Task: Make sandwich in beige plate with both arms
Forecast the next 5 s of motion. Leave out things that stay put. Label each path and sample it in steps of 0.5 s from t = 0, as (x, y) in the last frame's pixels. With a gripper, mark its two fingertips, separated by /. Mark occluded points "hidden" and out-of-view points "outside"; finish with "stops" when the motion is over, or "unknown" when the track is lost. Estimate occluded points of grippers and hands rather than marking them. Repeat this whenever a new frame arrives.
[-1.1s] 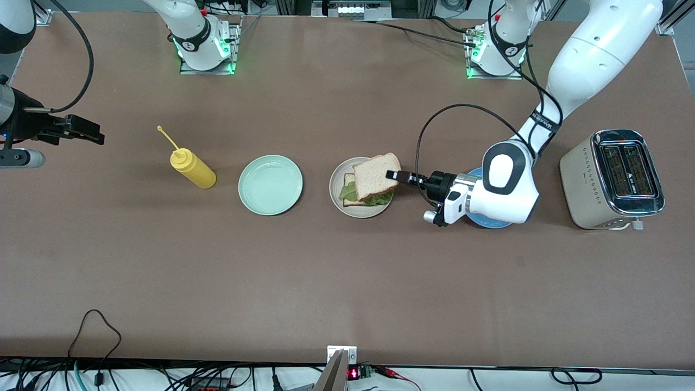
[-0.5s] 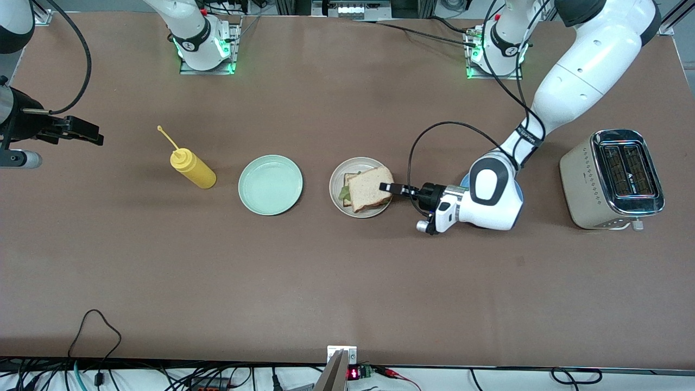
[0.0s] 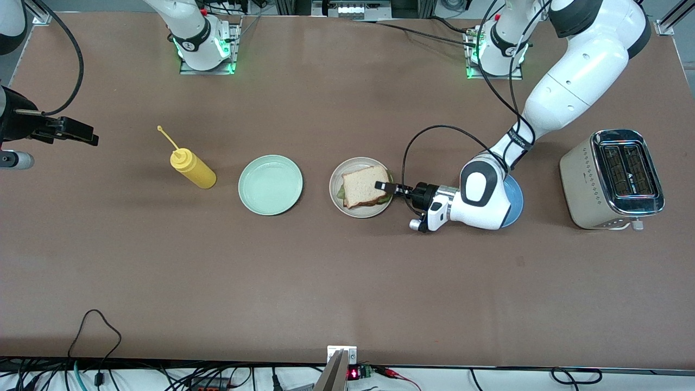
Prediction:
robot's left gripper: (374, 185)/(376, 185) (374, 192)/(379, 194) (385, 201)/(396, 204) (403, 203)/(413, 207) (435, 198)/(444, 204) (462, 196)/(480, 206) (487, 208)/(512, 220) (558, 209)/(595, 219) (606, 169)/(648, 171) (593, 143)/(637, 142) (595, 133)/(638, 133)

